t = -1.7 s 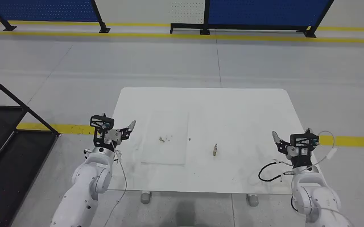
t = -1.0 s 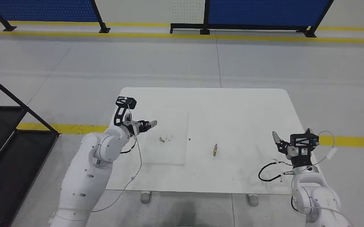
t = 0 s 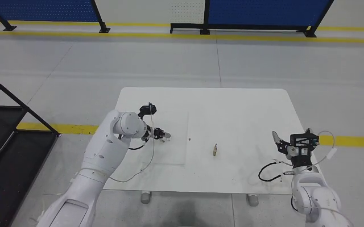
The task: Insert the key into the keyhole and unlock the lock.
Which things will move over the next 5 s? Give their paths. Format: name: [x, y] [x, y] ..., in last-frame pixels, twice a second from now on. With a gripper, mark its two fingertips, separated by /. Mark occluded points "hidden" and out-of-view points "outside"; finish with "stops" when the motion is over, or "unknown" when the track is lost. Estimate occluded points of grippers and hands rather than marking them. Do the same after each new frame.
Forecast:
small silver key: [162, 140] [162, 140] [162, 140] [162, 140] [161, 140] [163, 137] [151, 139] [141, 139] stops
robot's left gripper: [147, 135]/[172, 136] [156, 137]/[168, 139] [158, 139]/[166, 140] [161, 140]/[164, 140] [163, 140]/[163, 140] [165, 136]/[166, 136] [150, 138]/[150, 138] [139, 138]/[139, 138] stops
robot's right gripper: [270, 133]/[308, 131] [270, 133]/[308, 131] [270, 133]/[308, 131] [270, 133]/[308, 131] [270, 133]/[308, 131] [270, 133]/[308, 131] [270, 133]/[308, 131] [270, 133]/[308, 131] [262, 134]/[299, 129] [223, 133]/[254, 123] [206, 146]/[233, 135]

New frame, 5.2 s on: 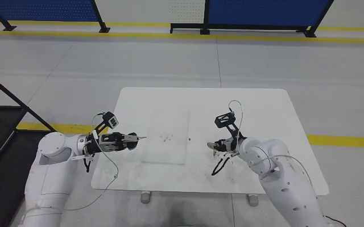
brass padlock: [215, 150] [215, 150] [215, 150] [215, 150] [215, 150] [215, 150] [215, 150] [215, 148] [214, 145] [210, 140] [211, 139]
robot's right gripper: [206, 147]/[233, 135] [206, 145]/[233, 135] [201, 146]/[229, 137] [203, 151]/[232, 145] [200, 153]/[229, 147] [205, 153]/[221, 150] [207, 152]/[221, 150] [214, 151]/[214, 151] [212, 144]/[213, 144] [202, 140]/[202, 140] [206, 139]/[206, 140]

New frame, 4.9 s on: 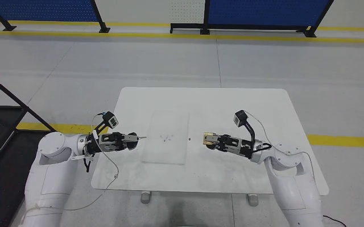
small silver key: [140, 138] [140, 138] [158, 140] [173, 143] [181, 144] [187, 145] [189, 146] [190, 145] [188, 145] [182, 145] [177, 145]
brass padlock: [211, 139] [212, 140] [209, 141] [205, 143] stops
robot's left gripper: [139, 138]/[139, 138] [139, 138]/[139, 138] [157, 140]/[157, 139] [174, 144]/[174, 144] [182, 145]/[182, 145] [187, 146]/[187, 145] [189, 146]/[189, 145] [189, 145]/[189, 145] [189, 144]/[189, 144] [182, 140]/[182, 140] [177, 145]/[177, 145]
robot's right gripper: [205, 138]/[205, 139] [206, 140]/[206, 140] [206, 140]/[206, 141] [199, 141]/[199, 141] [198, 145]/[198, 145] stops

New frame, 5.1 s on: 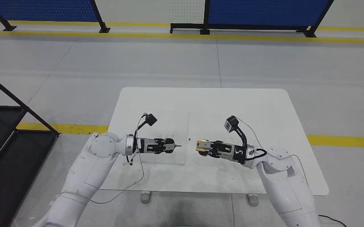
small silver key: [176, 146] [175, 140] [173, 136] [173, 135] [172, 136] [174, 138] [177, 143] [179, 146] [181, 148] [183, 149] [185, 147]
robot's left gripper: [176, 146]/[176, 146] [173, 142]/[173, 142] [174, 138]/[174, 138] [174, 133]/[174, 134] [172, 137]/[172, 138] [173, 138]/[173, 138] [177, 144]/[177, 144] [179, 145]/[179, 145] [180, 149]/[180, 149] [182, 149]/[182, 149] [185, 147]/[185, 147]

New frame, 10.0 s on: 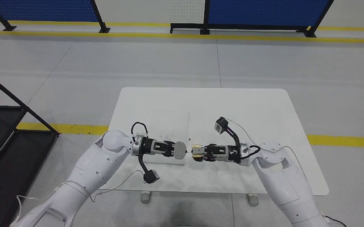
small silver key: [188, 152] [189, 152] [190, 151] [190, 150] [189, 148] [190, 147] stops
robot's left gripper: [187, 152]/[187, 152] [188, 152]/[188, 152] [189, 151]/[189, 151] [189, 149]/[189, 149] [186, 147]/[188, 151] [179, 127]/[179, 148] [174, 118]/[177, 147] [177, 108]/[179, 145] [179, 113]/[180, 143] [180, 106]/[182, 135] [183, 105]/[188, 126]

